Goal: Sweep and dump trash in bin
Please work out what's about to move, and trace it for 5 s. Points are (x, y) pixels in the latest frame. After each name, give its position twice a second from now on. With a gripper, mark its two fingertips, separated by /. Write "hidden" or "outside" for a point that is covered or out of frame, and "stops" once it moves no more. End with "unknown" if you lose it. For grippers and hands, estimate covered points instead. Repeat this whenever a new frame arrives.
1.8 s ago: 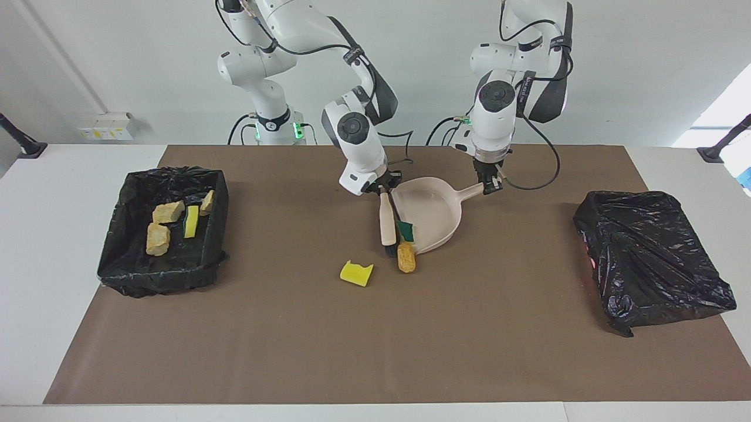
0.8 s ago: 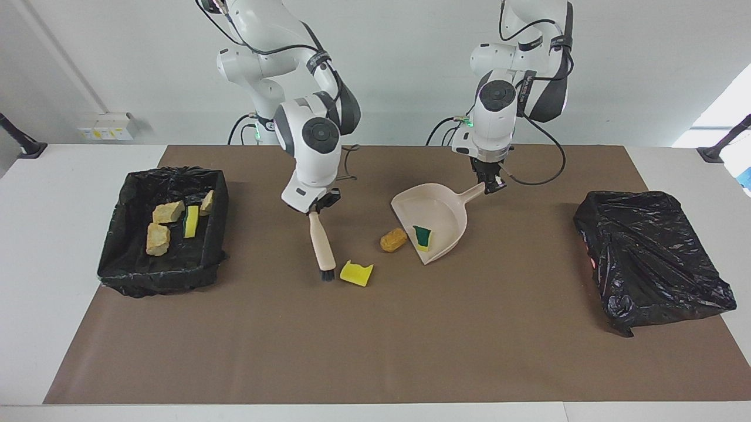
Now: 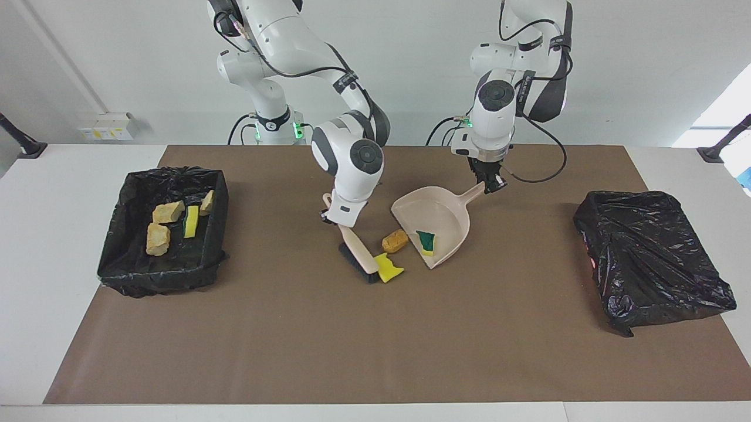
beige hand brush: (354, 246) (401, 217) (393, 201) (369, 180) (382, 171) (400, 174) (403, 173) (401, 165) stops
beige dustpan: (435, 223) (437, 223) (441, 226) (450, 230) (487, 222) (548, 214) (610, 210) (656, 211) (693, 221) (706, 227) (717, 227)
yellow sponge piece: (388, 268) (431, 250) (440, 248) (448, 252) (482, 243) (542, 234) (602, 230) (648, 231) (676, 246) (669, 263) (663, 264)
green and yellow sponge piece: (426, 243) (451, 240) (459, 240) (470, 245) (508, 238) (569, 232) (630, 229) (678, 229) (706, 242) (691, 253) (670, 242)
orange-brown bread piece: (395, 241) (424, 222) (436, 223) (444, 227) (480, 218) (540, 208) (599, 203) (642, 204) (663, 219) (636, 237) (632, 261)
robot's left gripper: (481, 185)/(487, 192) (480, 185)/(487, 192) (480, 186)/(487, 193) (488, 190)/(496, 197) (533, 183)/(542, 190) (608, 174)/(617, 182) (669, 173)/(679, 183) (725, 171)/(737, 179) outside outside outside
robot's right gripper: (334, 223)/(341, 220) (378, 198)/(385, 194) (374, 176)/(382, 172) (346, 144)/(354, 142) (369, 140)/(377, 139) (393, 149)/(400, 149) (395, 151)/(404, 150) (381, 141)/(410, 141) (332, 137)/(366, 132) (256, 153)/(293, 143) (205, 169)/(247, 161)

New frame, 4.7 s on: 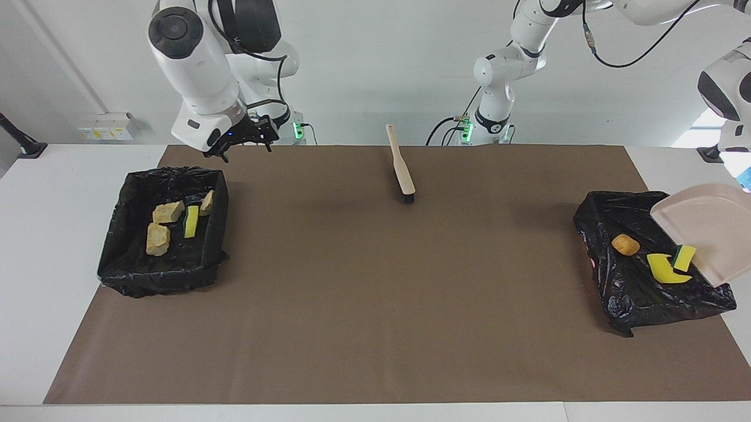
beige dustpan: (711, 230) (712, 229) (682, 237) (615, 255) (519, 261) (440, 272) (413, 270) stops
orange-brown bread piece: (625, 244) (632, 260) (631, 258) hidden (631, 258) stops
robot's left gripper: outside outside outside (624, 182)/(640, 185) (511, 192)/(525, 194) (429, 211)/(441, 212) (408, 212)/(419, 213) (403, 214)/(414, 215) (394, 216)/(416, 217) (428, 205)/(462, 203) (490, 173)/(526, 172)
robot's right gripper: (228, 159)/(267, 150) (190, 172)/(233, 167) (163, 176)/(207, 175) (167, 164)/(209, 166) (173, 155)/(214, 158) stops

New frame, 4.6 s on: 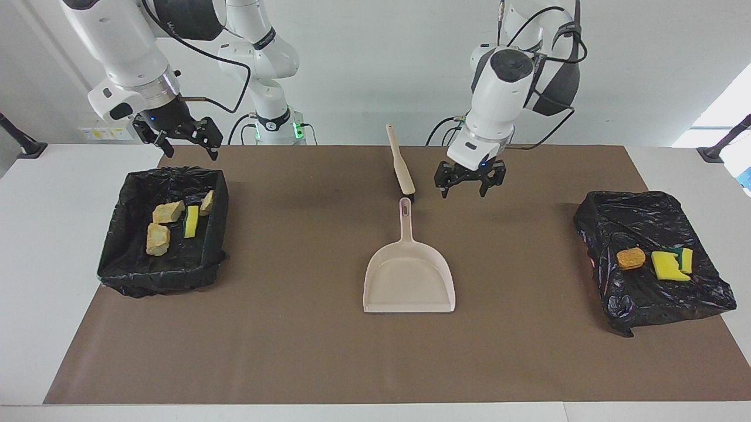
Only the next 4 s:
robot's left gripper: (446, 196)/(480, 194) (507, 170)/(544, 168) (566, 143)/(604, 144) (575, 142)/(614, 142) (580, 134)/(619, 133) (587, 134)/(625, 132) stops

